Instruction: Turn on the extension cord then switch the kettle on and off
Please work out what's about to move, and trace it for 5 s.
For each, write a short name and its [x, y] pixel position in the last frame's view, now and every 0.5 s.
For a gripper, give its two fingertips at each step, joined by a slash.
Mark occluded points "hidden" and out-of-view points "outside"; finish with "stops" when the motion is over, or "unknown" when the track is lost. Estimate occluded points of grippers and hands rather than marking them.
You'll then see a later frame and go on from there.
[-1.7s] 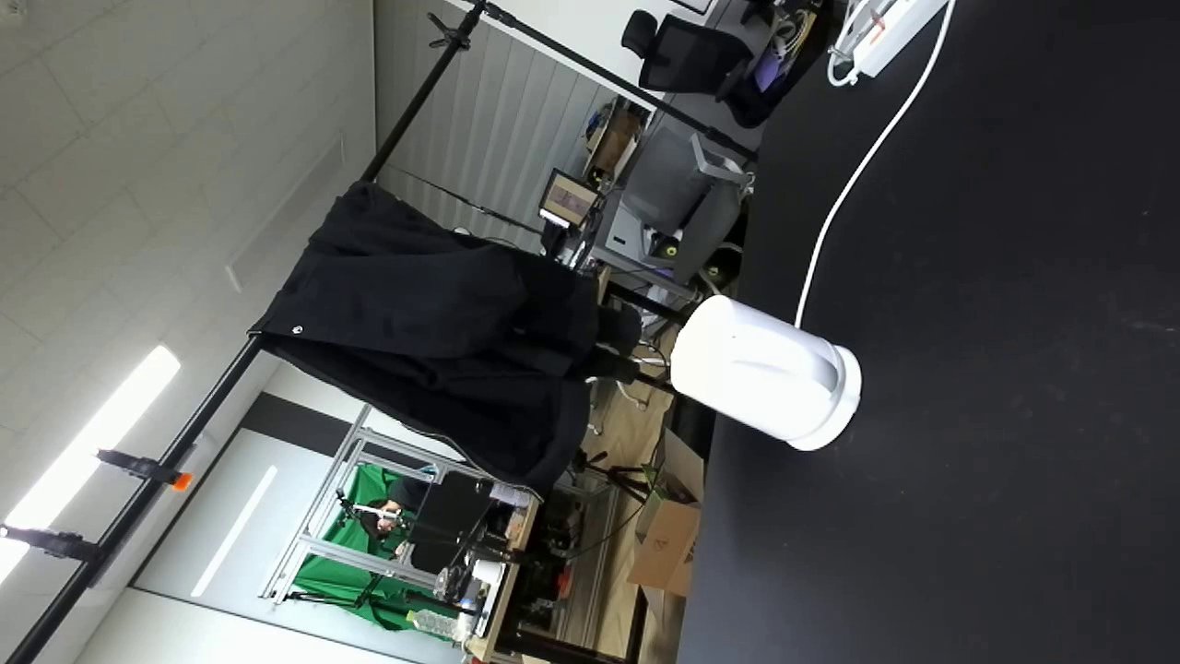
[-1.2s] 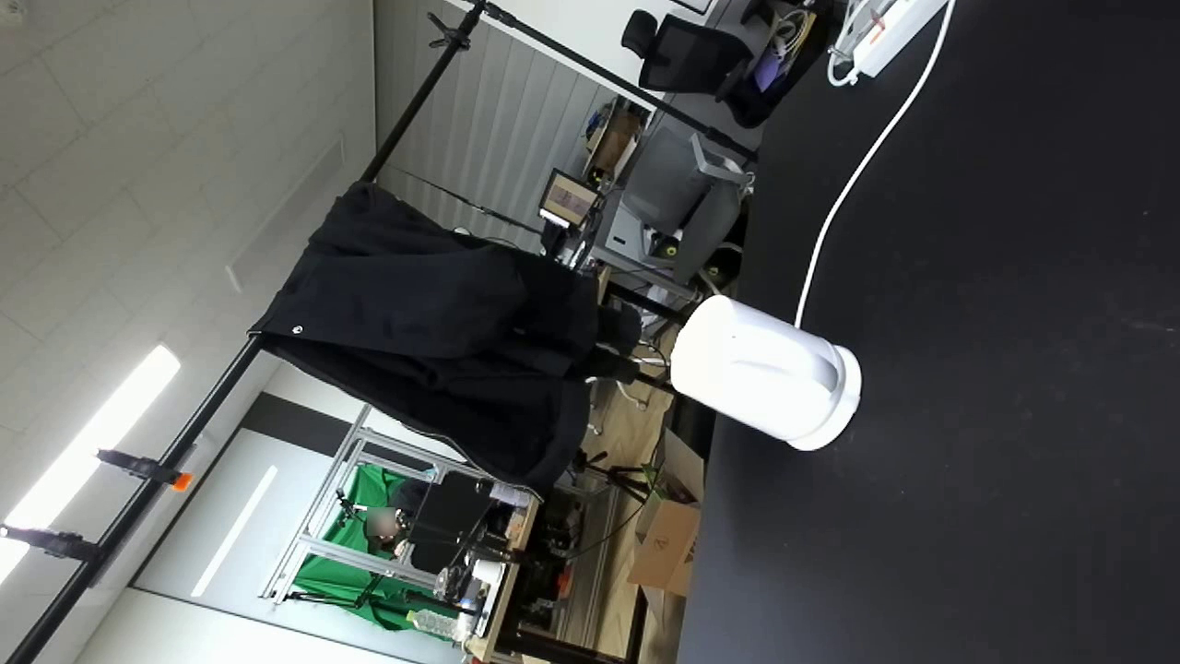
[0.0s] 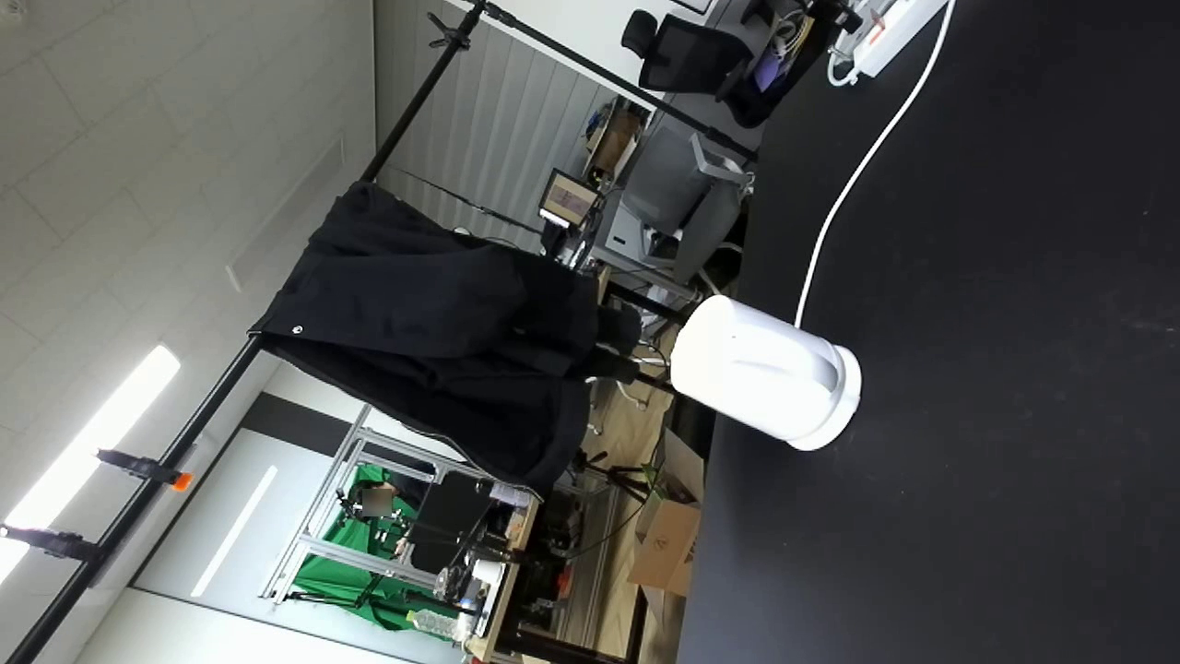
black robot gripper: [855, 29]/[859, 26] [861, 28]/[864, 24] [862, 29]/[866, 25] [864, 31]/[868, 27] [869, 34]/[872, 30] [872, 37]/[876, 33] [871, 38]/[875, 35] [871, 40]/[874, 36] [856, 47]/[860, 43] [803, 71]/[806, 67] [768, 102]/[772, 99]

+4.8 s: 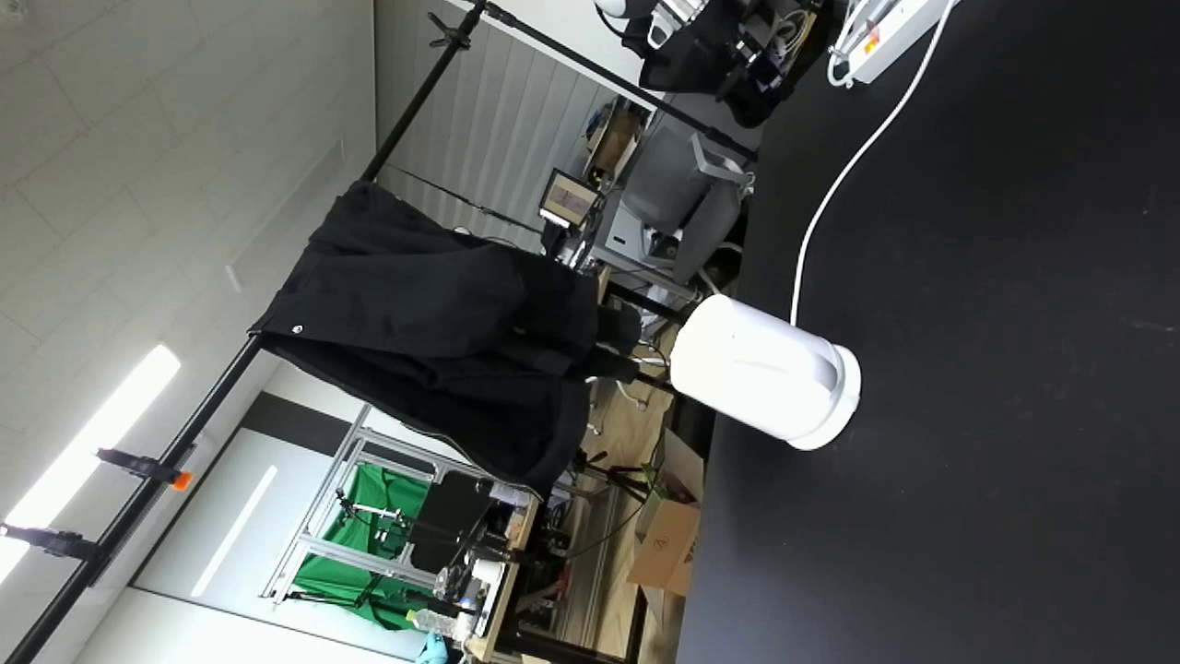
black robot gripper: [771, 85]/[774, 81] [765, 129]/[770, 125] [757, 156]/[762, 152] [751, 155]/[757, 151] [737, 167]/[742, 163] [698, 202]/[703, 199] [669, 269]/[675, 266] [674, 285]/[680, 281] [684, 302]/[690, 298] [694, 319]/[700, 315] [705, 325]/[710, 321]

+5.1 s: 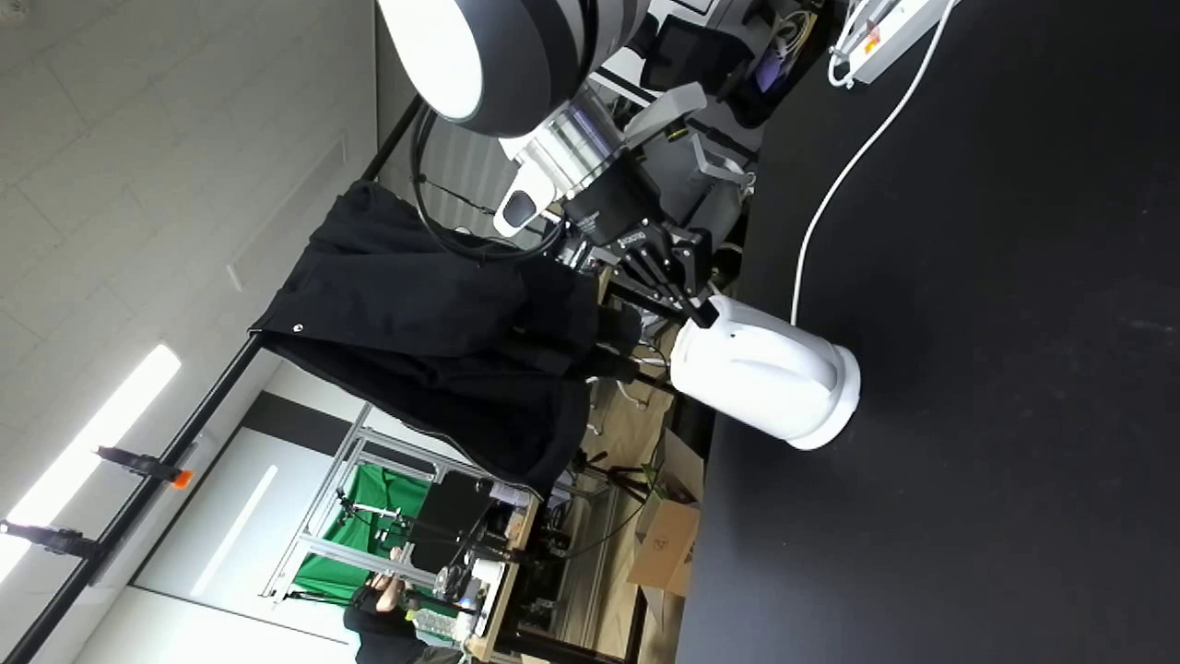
black robot gripper: [706, 325]/[712, 321] [727, 320]/[732, 316] [730, 334]/[736, 330] [733, 337]/[738, 333] [736, 338]/[742, 334] [725, 338]/[730, 334] [703, 339]/[709, 335] [682, 339]/[687, 336] [692, 345]/[698, 341] [705, 350]/[710, 347] [717, 356]/[723, 352]

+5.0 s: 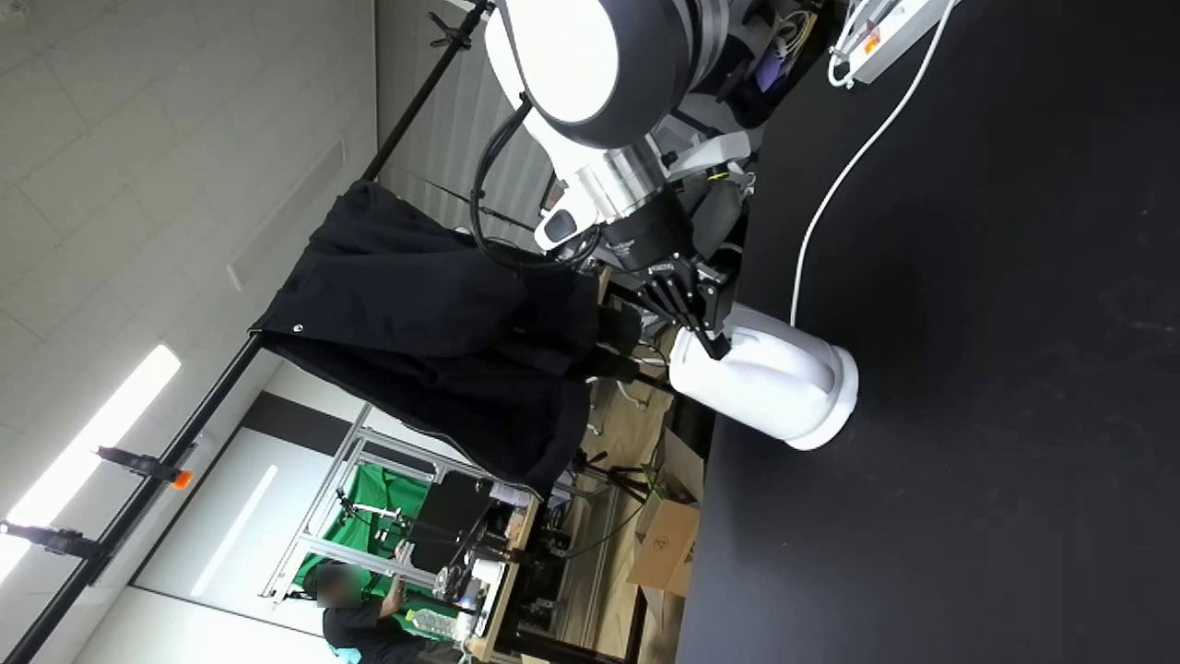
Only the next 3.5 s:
black robot gripper: [717, 356]/[723, 352] [716, 359]/[722, 355] [715, 361]/[721, 358] [714, 359]/[720, 356] [695, 354]/[701, 350] [688, 335]/[693, 331] [681, 316]/[686, 312] [675, 301]/[680, 297]

